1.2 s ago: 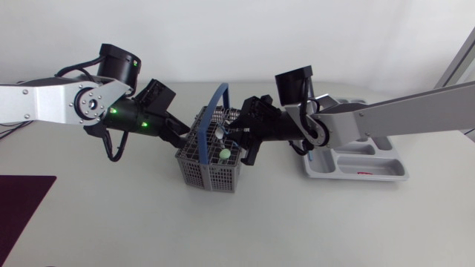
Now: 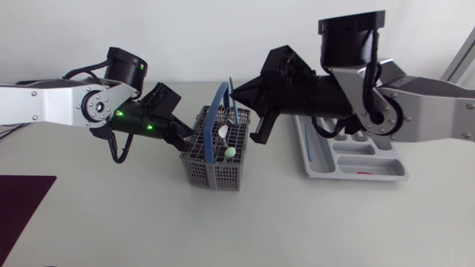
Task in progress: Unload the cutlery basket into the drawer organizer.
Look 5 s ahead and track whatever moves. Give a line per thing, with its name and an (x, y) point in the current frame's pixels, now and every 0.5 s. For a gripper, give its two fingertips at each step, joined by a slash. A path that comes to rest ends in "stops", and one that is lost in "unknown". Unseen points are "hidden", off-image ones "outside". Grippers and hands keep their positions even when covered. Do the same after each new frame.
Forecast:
blue chopstick: (234, 102) (298, 104) (317, 127) (315, 139) stops
metal spoon with greenish sheen: (226, 162) (226, 162) (226, 162) (226, 162) (226, 162) (225, 162) (214, 163) (196, 162) (190, 157) (185, 153) (181, 153)
silver spoon: (226, 143) (226, 143) (226, 143) (226, 143) (226, 143) (225, 143) (220, 146) (212, 148) (210, 145) (208, 144) (204, 145)
shiny metal spoon: (229, 131) (229, 131) (229, 131) (229, 131) (229, 131) (228, 132) (226, 136) (224, 142) (222, 144) (219, 146) (214, 148)
robot's left gripper: (193, 138)/(197, 140) (195, 138)/(198, 141) (195, 137)/(198, 140) (191, 134)/(194, 137) (179, 158)/(182, 163) (191, 183)/(193, 188) (182, 168)/(184, 171) (170, 156)/(172, 159) (175, 139)/(177, 141) (171, 138)/(173, 141) (169, 139)/(171, 142)
robot's right gripper: (230, 96)/(230, 95) (298, 93)/(298, 93) (320, 120)/(320, 120) (310, 119)/(313, 119) (276, 92)/(290, 89) (247, 103)/(248, 102) (252, 121)/(252, 121) (252, 129)/(252, 129) (249, 158)/(249, 158) (266, 141)/(266, 141) (250, 152)/(250, 152)

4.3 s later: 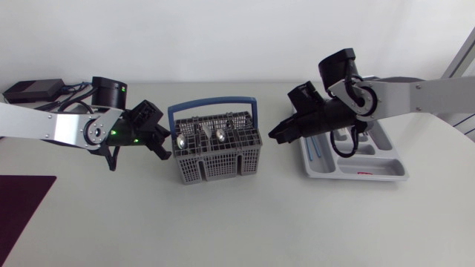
gray cutlery basket with blue handle: (217, 145) (213, 147) (209, 148) (207, 149) stops
metal spoon with greenish sheen: (186, 154) (182, 153) (178, 152) (176, 152) stops
silver spoon: (209, 144) (206, 144) (202, 145) (200, 145) stops
shiny metal spoon: (220, 145) (216, 147) (211, 149) (209, 150) stops
robot's left gripper: (171, 138)/(173, 140) (171, 139)/(173, 142) (169, 139)/(171, 142) (166, 146)/(168, 148) (163, 133)/(165, 139) (188, 133)/(186, 150) (197, 134)/(191, 150) (199, 138)/(191, 152) (198, 134)/(190, 147) (188, 120)/(181, 136) (191, 131)/(183, 146)
robot's right gripper: (268, 137)/(268, 137) (254, 147)/(254, 147) (253, 154)/(253, 154) (237, 142)/(240, 140) (235, 159)/(244, 149) (236, 171)/(247, 157) (237, 168)/(247, 154) (240, 173)/(251, 159) (242, 173)/(253, 159) (247, 171)/(258, 155) (255, 176)/(266, 159)

